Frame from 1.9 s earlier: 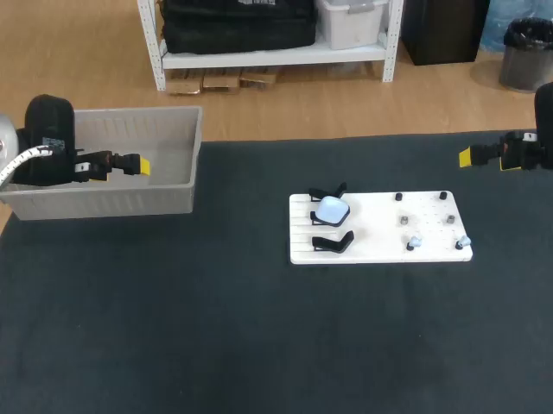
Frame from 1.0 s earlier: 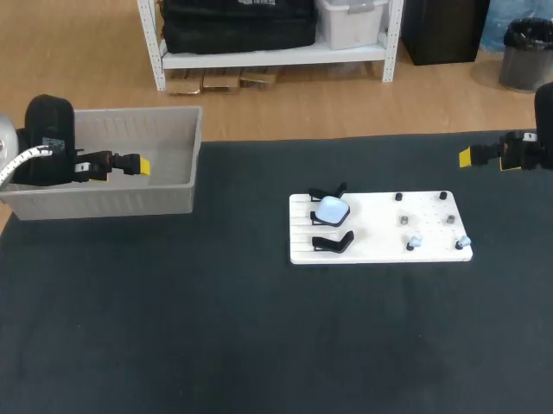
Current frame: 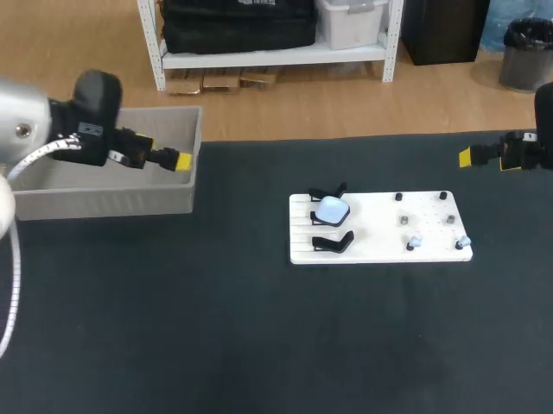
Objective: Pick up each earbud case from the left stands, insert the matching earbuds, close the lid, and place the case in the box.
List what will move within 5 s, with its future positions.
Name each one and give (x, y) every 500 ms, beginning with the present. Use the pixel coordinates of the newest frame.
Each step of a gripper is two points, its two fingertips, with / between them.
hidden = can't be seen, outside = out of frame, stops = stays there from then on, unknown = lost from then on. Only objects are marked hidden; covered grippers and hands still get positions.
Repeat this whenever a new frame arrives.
robot's left gripper: (152, 145)/(185, 161) (210, 152)/(226, 185) (256, 166)/(258, 204) (289, 184)/(288, 220) (303, 201)/(303, 217) (313, 203)/(313, 219) (317, 206)/(317, 220) (321, 205)/(322, 220) (324, 207)/(325, 220) (328, 208)/(329, 219) (329, 210)/(330, 219)

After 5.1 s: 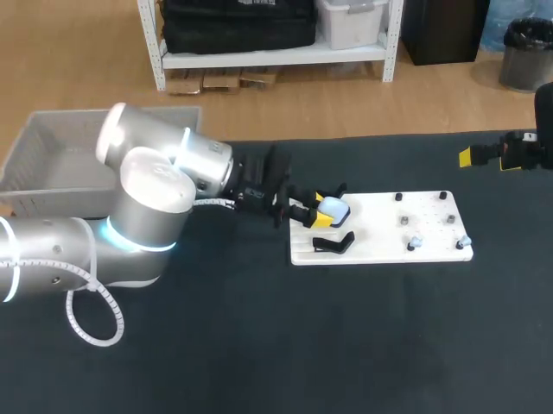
light blue earbud case: (333, 210) (333, 210) (330, 188) (324, 187) (323, 186) (324, 188) (326, 186) (331, 184) stops
robot's left gripper: (329, 210)/(330, 221) (330, 210)/(330, 218) (330, 188)/(329, 198) (323, 185)/(323, 195) (323, 186)/(323, 196) (324, 188)/(324, 198) (327, 185)/(327, 195) (331, 184)/(332, 194) stops
robot's right gripper: (463, 164)/(501, 167) (463, 164)/(501, 167) (463, 164)/(501, 167) (463, 164)/(501, 167) (463, 164)/(501, 167) (463, 164)/(501, 167) (442, 176)/(478, 175) (417, 196)/(452, 187) (385, 199)/(422, 189) (350, 201)/(387, 191) (342, 197)/(378, 189)

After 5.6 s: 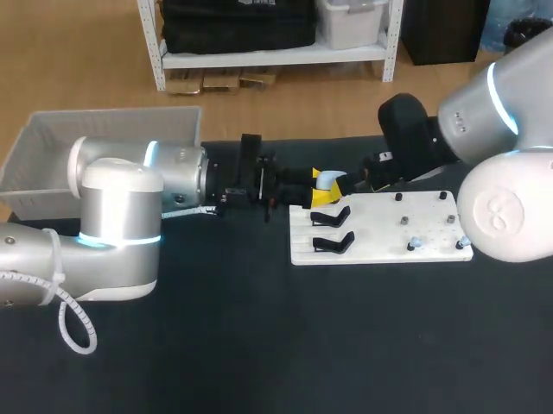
robot's right gripper: (336, 196)/(373, 188) (339, 194)/(376, 187) (339, 188)/(376, 182) (353, 171)/(390, 162) (422, 199)/(465, 186) (446, 235)/(491, 222) (455, 248)/(485, 238) (451, 249)/(483, 237) (458, 249)/(478, 241) (459, 250)/(476, 243) (462, 248)/(475, 243)

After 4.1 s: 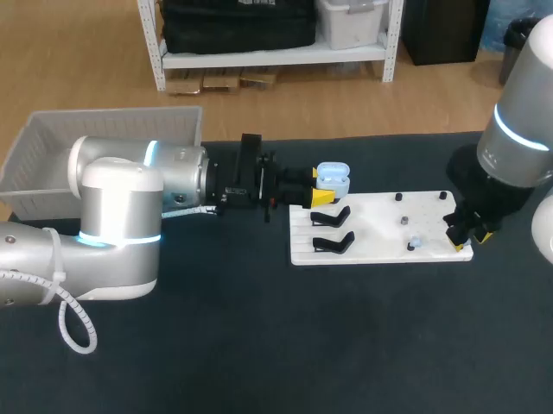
light blue earbud: (464, 242) (464, 242) (464, 242) (465, 239) (456, 218) (425, 195) (407, 189) (393, 180) (383, 173) (376, 173) (368, 174)
robot's right gripper: (457, 249)/(477, 241) (460, 249)/(476, 242) (464, 247)/(473, 243) (464, 244)/(471, 241) (454, 223)/(462, 220) (415, 200)/(425, 197) (410, 198)/(420, 195) (386, 185)/(397, 186) (384, 178)/(395, 180) (378, 179)/(389, 181) (364, 177)/(374, 180)

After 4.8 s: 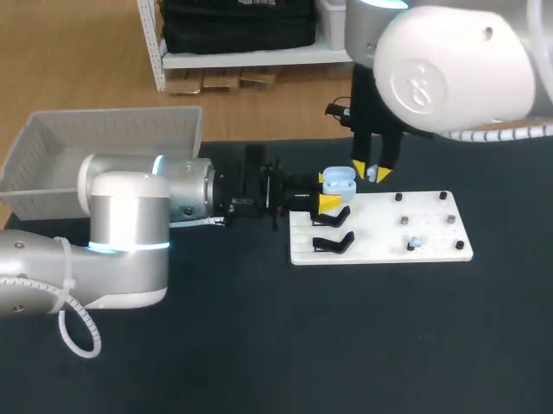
light blue earbud: (372, 173) (362, 174) (351, 175) (348, 176) (349, 177) (349, 178) (348, 179) (347, 184) stops
robot's right gripper: (370, 178)/(381, 180) (355, 176)/(365, 178) (348, 177)/(358, 179) (348, 178)/(357, 180) (348, 180)/(358, 181) (348, 181)/(358, 183) (347, 183)/(357, 185) (342, 182)/(358, 184) (340, 166)/(357, 169) (388, 180)/(416, 185) (417, 204)/(444, 212)

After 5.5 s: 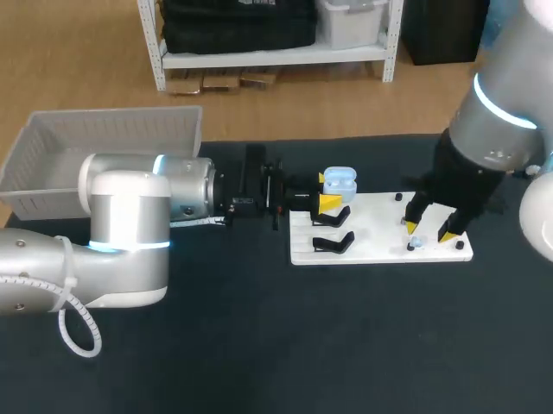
light blue earbud case: (340, 185) (340, 185) (340, 185) (340, 185) (340, 185) (340, 185) (340, 187) (340, 193) (345, 197) stops
light blue earbud: (347, 185) (347, 185) (347, 185) (347, 185) (347, 185) (347, 185) (348, 187) (348, 193) (352, 197) stops
light blue earbud: (415, 242) (415, 242) (415, 242) (415, 242) (415, 241) (417, 236) (421, 212) (423, 195) (401, 189) (385, 187) (382, 187)
robot's left gripper: (340, 187)/(340, 198) (340, 187)/(340, 198) (340, 187)/(340, 198) (340, 187)/(340, 198) (340, 187)/(340, 198) (340, 187)/(340, 198) (340, 188)/(341, 198) (339, 195)/(340, 206) (345, 200)/(346, 210) stops
robot's right gripper: (414, 233)/(439, 240) (409, 241)/(434, 247) (412, 243)/(431, 248) (410, 245)/(426, 249) (412, 246)/(423, 249) (413, 243)/(422, 246) (418, 216)/(427, 218) (418, 196)/(428, 198) (399, 192)/(410, 193) (379, 191)/(390, 191) (368, 187)/(379, 187)

